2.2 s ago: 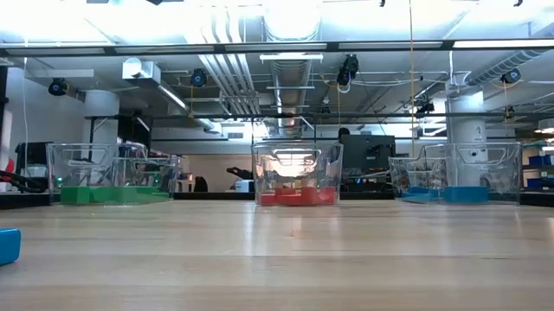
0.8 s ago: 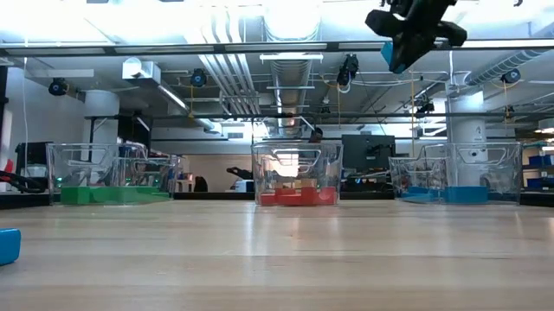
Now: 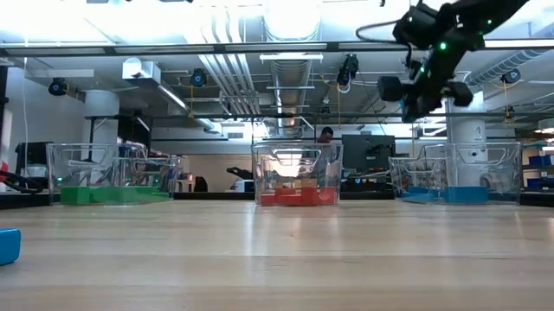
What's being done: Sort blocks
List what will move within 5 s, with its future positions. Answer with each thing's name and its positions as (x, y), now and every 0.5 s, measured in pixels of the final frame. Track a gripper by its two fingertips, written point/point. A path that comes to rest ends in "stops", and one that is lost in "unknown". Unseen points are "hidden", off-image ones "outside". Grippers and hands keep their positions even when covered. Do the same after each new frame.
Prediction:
small blue block: (408, 106) (423, 132) (431, 169) (435, 192) stops
left gripper: (191, 3)/(188, 0) (193, 7)/(190, 3) (193, 7)/(190, 3) (193, 7)/(190, 3) (194, 5)/(190, 2) (194, 3)/(190, 0) outside outside outside (13, 91)/(0, 91) (6, 163)/(0, 163)
right gripper: (404, 116)/(407, 122) (422, 139)/(424, 145) (421, 143)/(431, 144) (410, 134)/(424, 134) (373, 83)/(385, 91) (347, 26)/(355, 36) (358, 7)/(363, 19) (472, 2)/(483, 9) (469, 2)/(483, 12) (466, 2)/(483, 16) (467, 3)/(486, 21)

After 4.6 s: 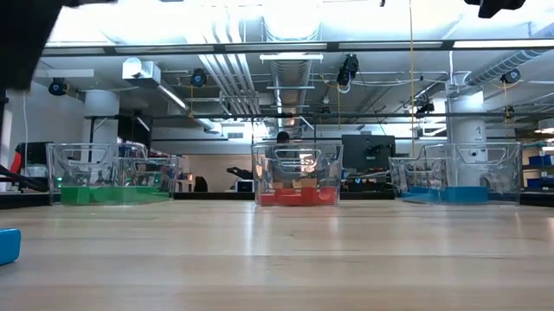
long blue block: (6, 246) (6, 246) (6, 246) (4, 245) (15, 156) (24, 85) hidden hidden hidden hidden hidden
left gripper: (13, 91)/(0, 91) (4, 181)/(0, 181) (0, 238)/(0, 238) outside outside outside outside outside outside outside outside
right gripper: (466, 2)/(483, 17) (467, 3)/(486, 22) (470, 5)/(490, 28) (470, 5)/(489, 28) (467, 4)/(487, 28) (462, 1)/(481, 25) outside outside outside outside outside

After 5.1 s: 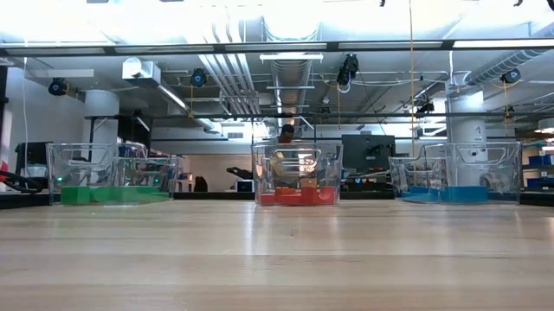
long blue block: hidden hidden hidden hidden hidden (375, 98) (412, 146) (429, 187) (427, 193) stops
left gripper: outside outside outside outside outside (209, 6)/(204, 7) (205, 12)/(201, 14) (204, 15)/(199, 18) outside outside outside
right gripper: outside outside outside outside outside (374, 82)/(379, 86) (406, 117)/(411, 119) (423, 136)/(429, 136) (410, 93)/(415, 94) (421, 20)/(425, 25) outside

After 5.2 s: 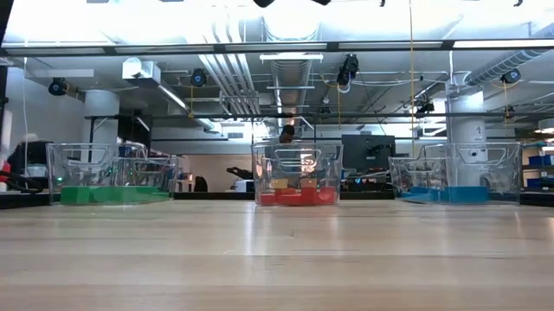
long red block: hidden hidden hidden hidden (549, 226) (547, 224) (543, 221) (536, 219) stops
left gripper: outside outside outside outside outside outside outside outside (540, 10)/(504, 45) (540, 41)/(504, 70) (541, 92)/(504, 112)

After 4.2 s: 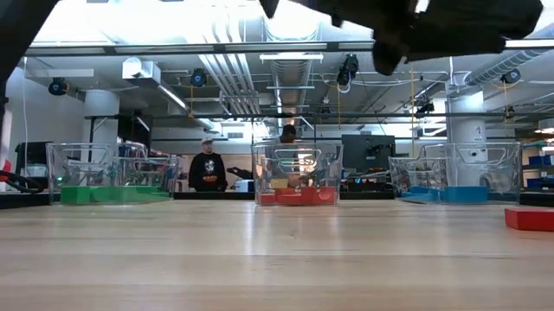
long red block: (536, 219) (536, 219) (536, 219) (536, 219) (536, 219) (536, 219) (536, 219) (536, 219) hidden hidden (522, 168)
left gripper: (540, 10)/(504, 45) (540, 62)/(504, 87) (541, 113)/(504, 128) (544, 149)/(505, 159) (552, 136)/(514, 151) (552, 163)/(522, 171) (552, 191)/(523, 190) (552, 215)/(522, 208) (552, 225)/(524, 217) (552, 224)/(539, 219) (530, 180)/(515, 180)

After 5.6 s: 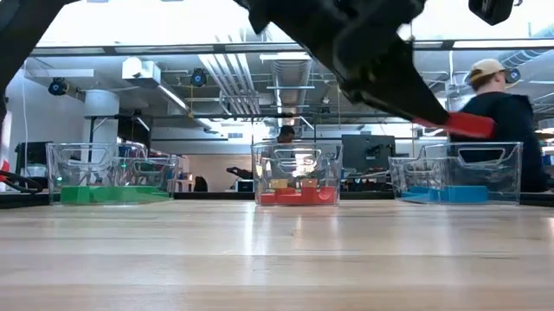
long red block: (455, 124) (365, 120) (283, 70) (276, 17) (281, 4) (275, 0) hidden hidden (303, 40) (302, 74) (301, 116)
left gripper: (449, 118)/(439, 123) (355, 114)/(348, 117) (277, 63)/(269, 69) (271, 11)/(263, 23) (276, 0)/(268, 11) outside outside outside (266, 21)/(254, 29) (260, 28)/(247, 36) (253, 37)/(239, 44)
right gripper: outside outside outside outside (329, 0)/(327, 0) (309, 0)/(307, 4) (306, 2)/(306, 3) (310, 12)/(315, 19) (315, 21)/(323, 35) (310, 60)/(319, 70) (303, 106)/(313, 110)

